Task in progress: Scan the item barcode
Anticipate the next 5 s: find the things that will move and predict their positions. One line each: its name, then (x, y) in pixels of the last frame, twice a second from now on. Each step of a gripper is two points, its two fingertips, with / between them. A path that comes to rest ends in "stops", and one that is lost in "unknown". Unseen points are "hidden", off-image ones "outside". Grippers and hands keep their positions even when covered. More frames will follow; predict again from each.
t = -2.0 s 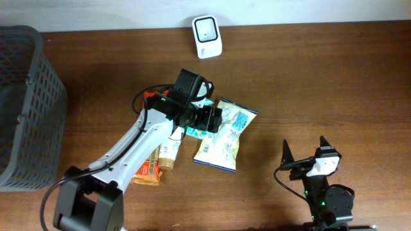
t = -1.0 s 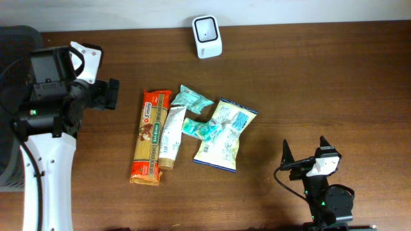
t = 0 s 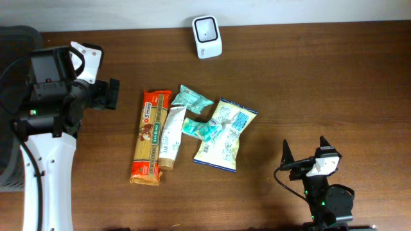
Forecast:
small teal tissue pack: (209, 130) (209, 130) (209, 130) (208, 131) (204, 133) (199, 137) (192, 144) (191, 146) stops
right gripper: (285, 140)/(322, 136) (278, 152)/(282, 134) (250, 138)/(245, 124) (220, 126)/(218, 115) (210, 130)/(210, 117) (207, 137)/(209, 125) (207, 137)/(205, 123) (195, 146)/(186, 133) (195, 145)/(187, 131) (198, 139)/(189, 125) (202, 132)/(194, 118)

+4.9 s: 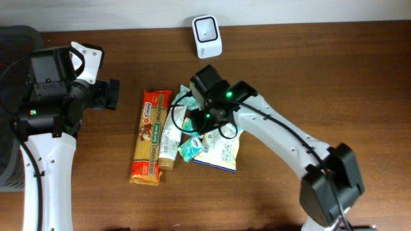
small teal tissue pack: (191, 149) (198, 141) (206, 133) (212, 127) (212, 129) (210, 130) (209, 127) (207, 127) (203, 102) (228, 74) (233, 72)
small teal tissue pack: (193, 128) (193, 128) (193, 128) (193, 128) (193, 128) (193, 127) (194, 119) stops
right gripper: (200, 133)/(192, 119) (207, 127)/(201, 112) (214, 121)/(210, 104) (219, 115)/(213, 97) (216, 127)/(205, 113) (214, 128)/(204, 116) (215, 126)/(208, 119) (213, 131)/(209, 126) (209, 112)/(207, 108) (231, 88)/(229, 84) (236, 85)/(235, 82)

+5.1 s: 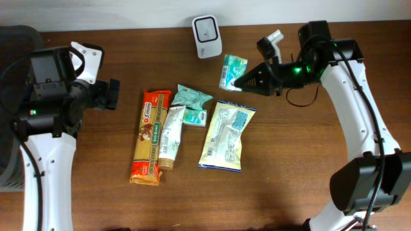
small teal tissue pack: (233, 73) (222, 4) hidden hidden hidden (292, 91) (292, 111) (296, 123) (298, 124) (309, 123) (322, 123)
right gripper: (236, 86)/(234, 82) (222, 10)/(226, 6) (211, 17)/(217, 15) (232, 40)/(237, 37) (261, 66)/(263, 62) (290, 93)/(290, 87) (294, 116)/(294, 110) (298, 128)/(297, 123) (300, 131)/(299, 124) (310, 127)/(303, 118) (323, 123)/(308, 111)

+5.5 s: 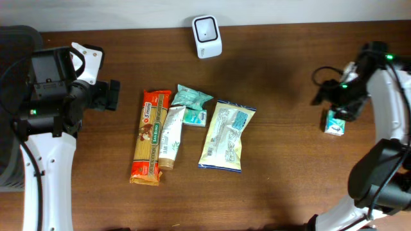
pale yellow snack bag: (226, 136) (226, 136) (226, 136) (229, 144) (226, 147) (245, 125) (245, 131) (238, 129) (241, 119) (242, 100) (239, 46)
right gripper: (336, 118)/(313, 103) (247, 124)/(243, 117) (232, 107)/(225, 101) (236, 128)/(232, 125) (238, 126)/(234, 124) (265, 118)/(261, 115) (256, 134)/(254, 130) (248, 136)/(246, 132) (254, 127)/(252, 122) (262, 108)/(259, 101) (250, 49)/(252, 44)

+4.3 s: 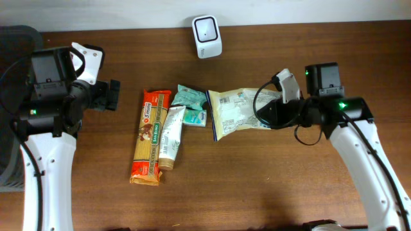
pale yellow snack bag: (244, 112) (240, 81) (232, 15) (222, 11) (226, 16) (257, 46) (342, 111) (353, 124) (362, 135) stops
right gripper: (260, 119)/(258, 114) (264, 90)/(261, 83) (229, 12)/(235, 10) (218, 6)/(224, 7) (225, 19)/(230, 17) (262, 60)/(264, 55) (343, 111)/(342, 104) (318, 93)/(321, 79) (275, 86)/(279, 68) (187, 117)/(182, 100) (188, 117)/(185, 103)

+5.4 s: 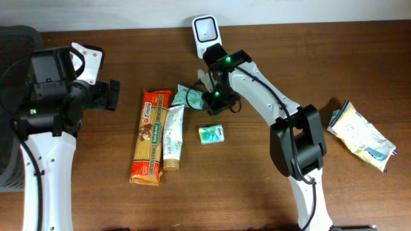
small teal tissue pack: (211, 134) (211, 134) (228, 144) (228, 141) (233, 133) (240, 121) (241, 124) (247, 125) stops
right gripper: (213, 114)/(204, 100) (202, 128)/(187, 124) (241, 131)/(228, 126) (233, 145)/(218, 145) (230, 139)/(214, 137) (231, 118)/(214, 110) (236, 127)/(217, 124) (249, 127)/(231, 127) (248, 127)/(237, 124) (248, 127)/(242, 120) (248, 126)/(247, 117)

